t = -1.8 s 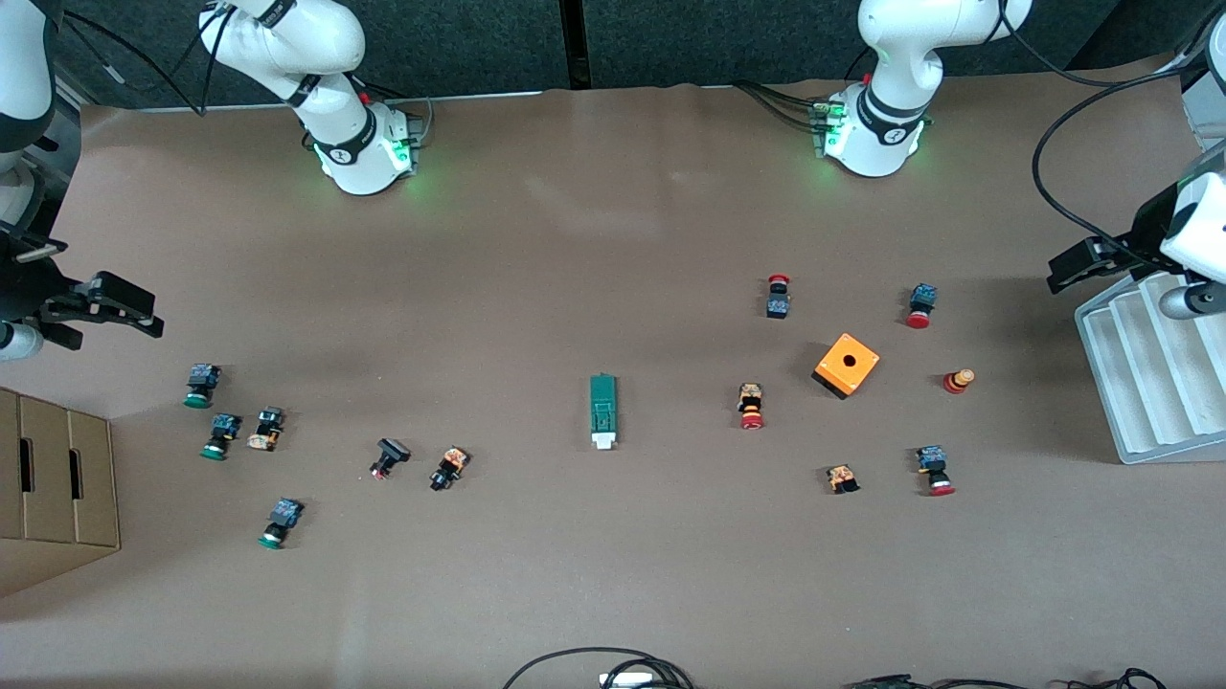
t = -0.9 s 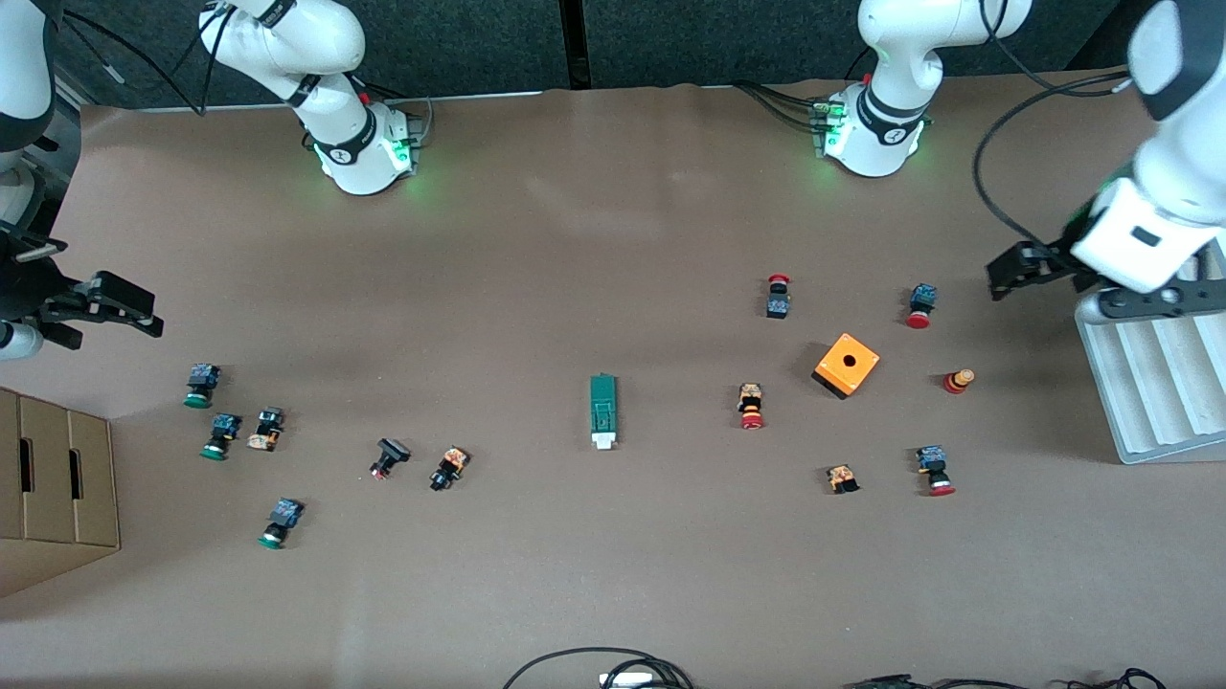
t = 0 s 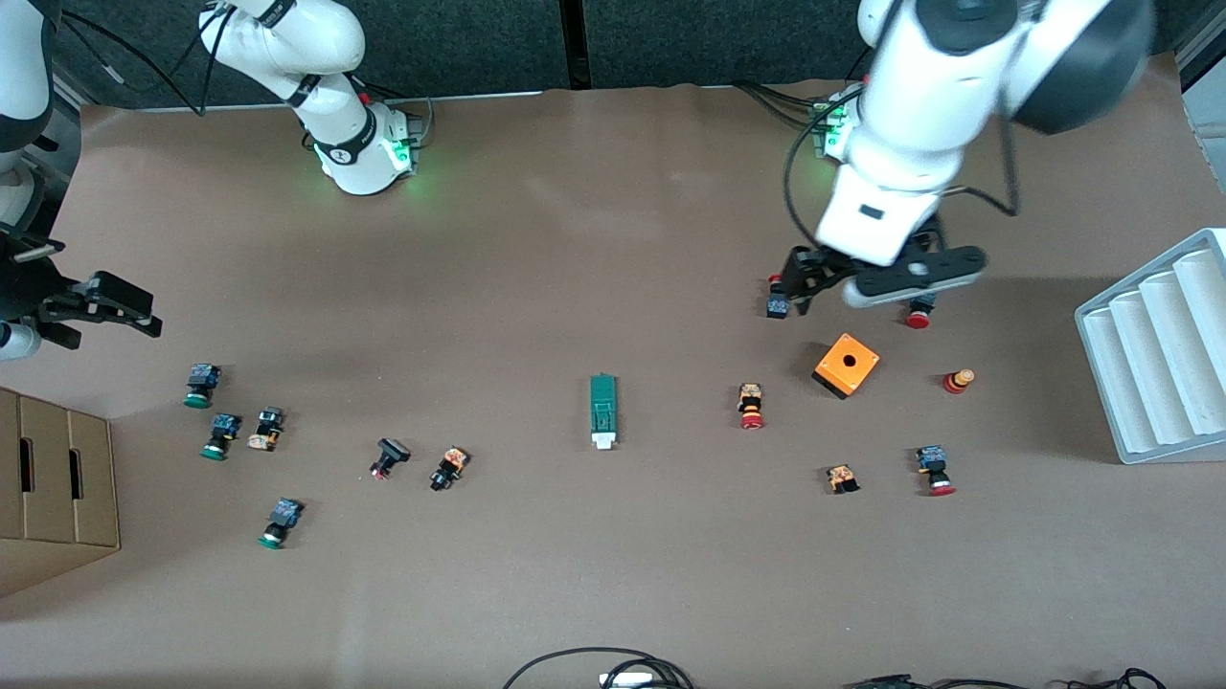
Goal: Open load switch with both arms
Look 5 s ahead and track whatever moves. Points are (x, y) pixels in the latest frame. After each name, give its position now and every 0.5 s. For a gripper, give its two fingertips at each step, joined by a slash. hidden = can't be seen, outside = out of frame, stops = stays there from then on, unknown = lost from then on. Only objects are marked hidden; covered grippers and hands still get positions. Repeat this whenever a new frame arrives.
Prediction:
robot's left gripper: (803, 310)/(873, 294) (711, 345)/(777, 328) (624, 335)/(682, 316) (589, 345)/(644, 334) (573, 367)/(625, 362) (584, 371)/(632, 367) (581, 376)/(629, 372) (576, 377)/(624, 374) stops
robot's right gripper: (82, 342)/(156, 331) (80, 342)/(155, 331) (78, 342)/(152, 331) (76, 342)/(151, 332) (75, 341)/(146, 333) (125, 355)/(191, 345) (206, 382)/(270, 378) (297, 390)/(355, 406) (389, 398)/(439, 429) (474, 396)/(511, 440) (552, 394)/(571, 445)

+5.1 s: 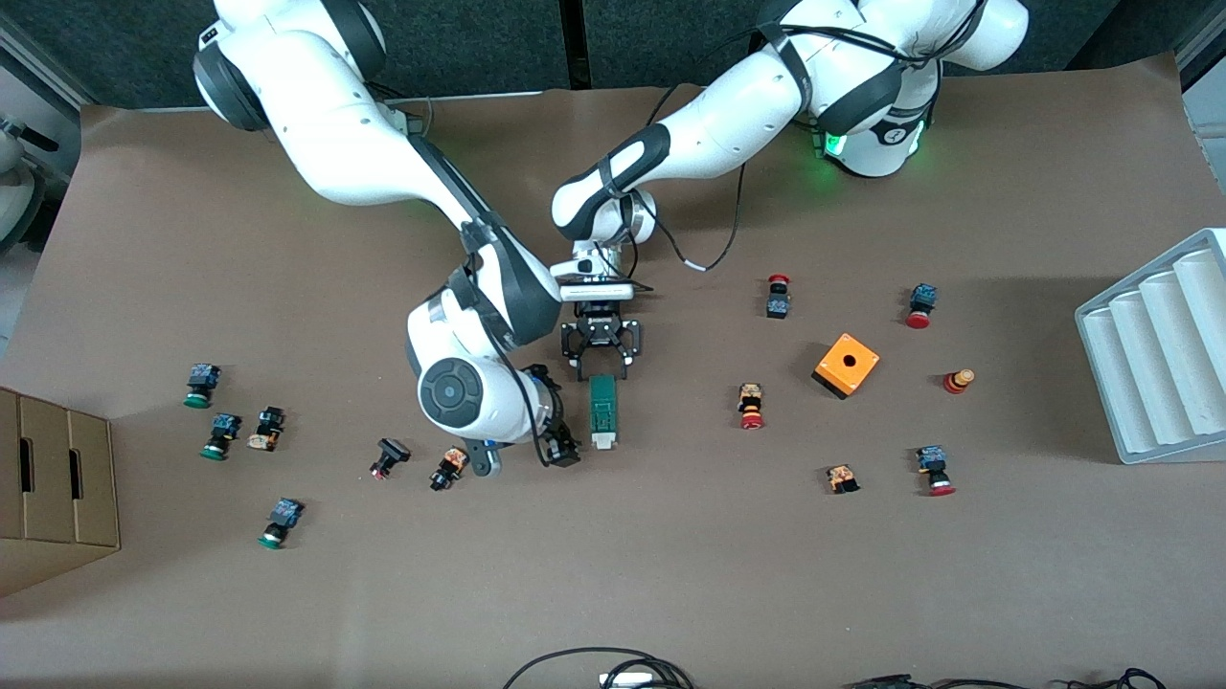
robot's right gripper: (558, 394)/(575, 445) (587, 403)/(596, 454) (594, 415)/(599, 466) (597, 422)/(600, 466) (604, 420)/(606, 459) (605, 412)/(607, 451) stops

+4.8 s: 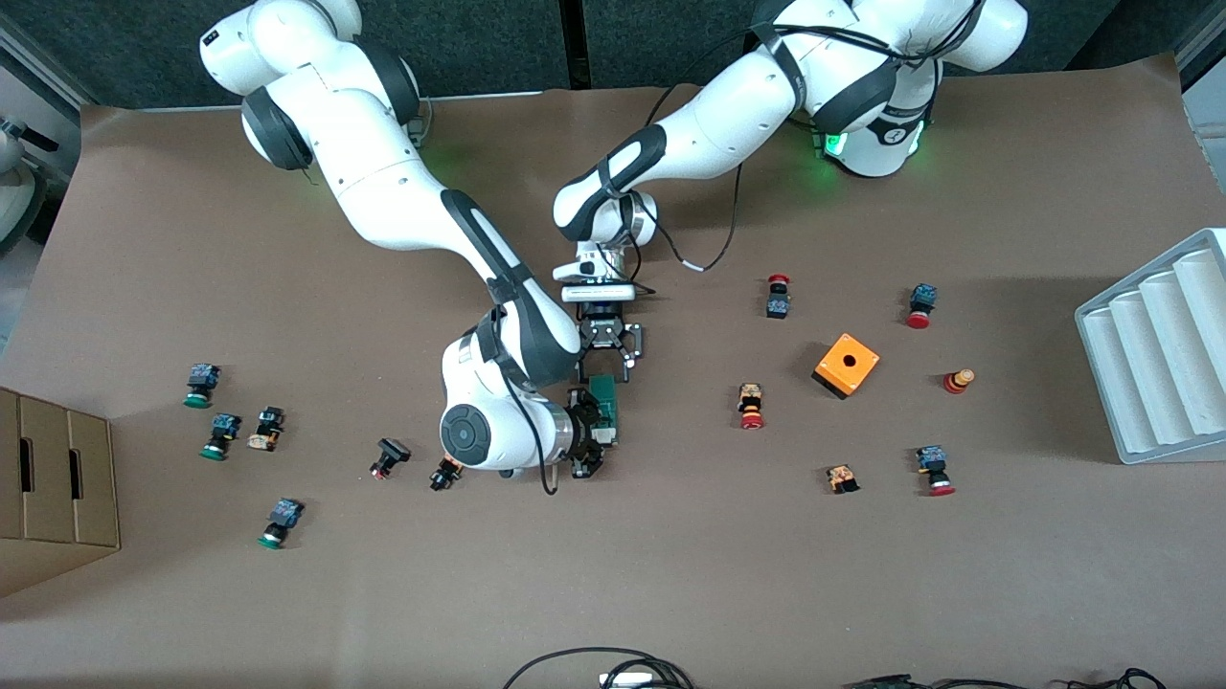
robot's right gripper: (606, 420)/(607, 443) (606, 421)/(608, 441) (607, 422)/(608, 438) (606, 421)/(608, 436) (610, 408)/(612, 423) (608, 406)/(610, 421) (606, 405)/(608, 421) (602, 399)/(605, 414) (603, 391)/(606, 405) (603, 385)/(606, 399) (601, 382)/(605, 396)

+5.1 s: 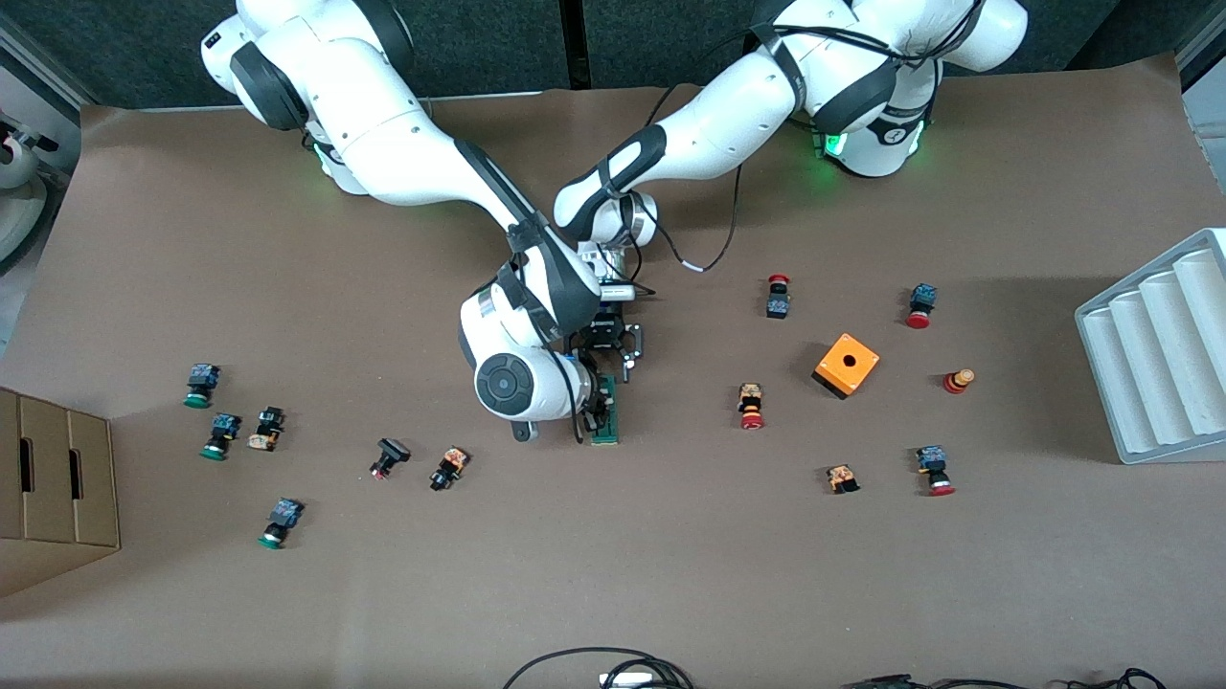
robot's left gripper: (582, 386)/(623, 385) (582, 387)/(623, 385) (582, 387)/(623, 385) (582, 387)/(623, 385) (582, 387)/(623, 385) (582, 387)/(623, 385) (581, 386)/(628, 385) (582, 388)/(630, 385) (579, 383)/(626, 374) (581, 370)/(627, 359) (586, 350)/(631, 344)
robot's right gripper: (601, 381)/(604, 395) (600, 378)/(603, 392) (600, 378)/(604, 392) (600, 379)/(604, 393) (574, 376)/(592, 421) (461, 368)/(503, 409) (308, 346)/(366, 366) (138, 345)/(204, 337) (120, 344)/(189, 334) (117, 344)/(186, 334) (108, 350)/(179, 339)

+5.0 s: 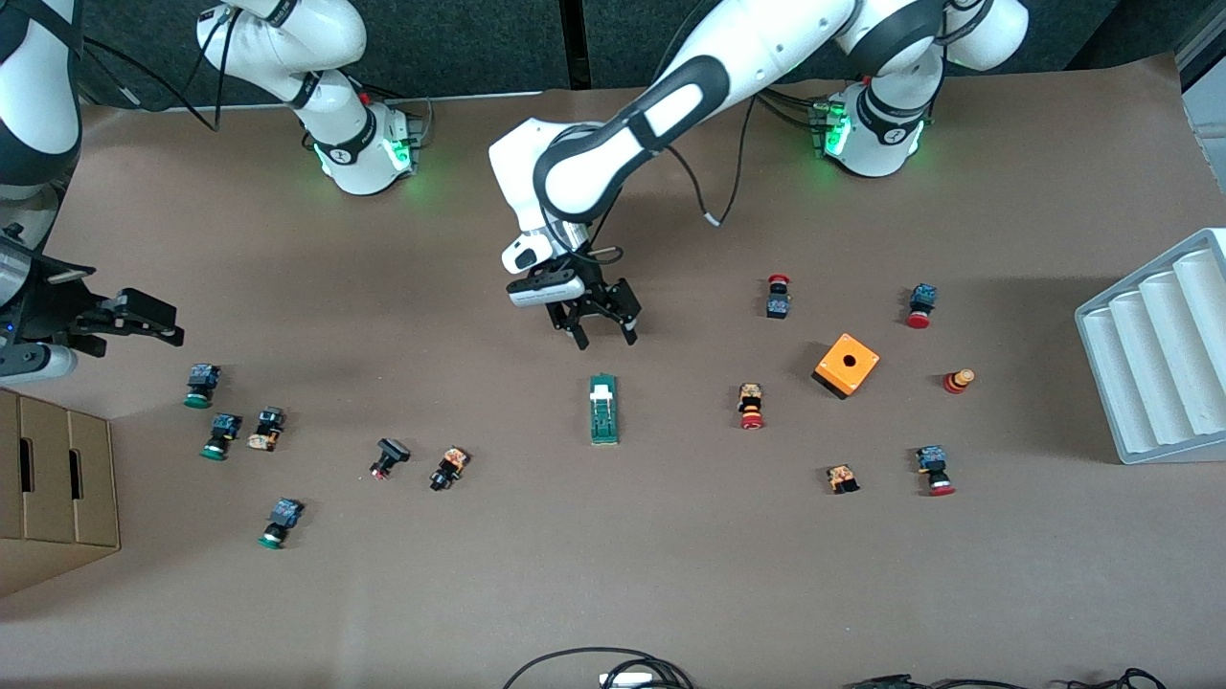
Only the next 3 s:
robot's left gripper: (585, 350)/(630, 345) (607, 335)/(657, 342) (677, 335)/(739, 354) (788, 337)/(863, 356) (876, 347)/(955, 363) (923, 354)/(1005, 366) (971, 343)/(1054, 353)

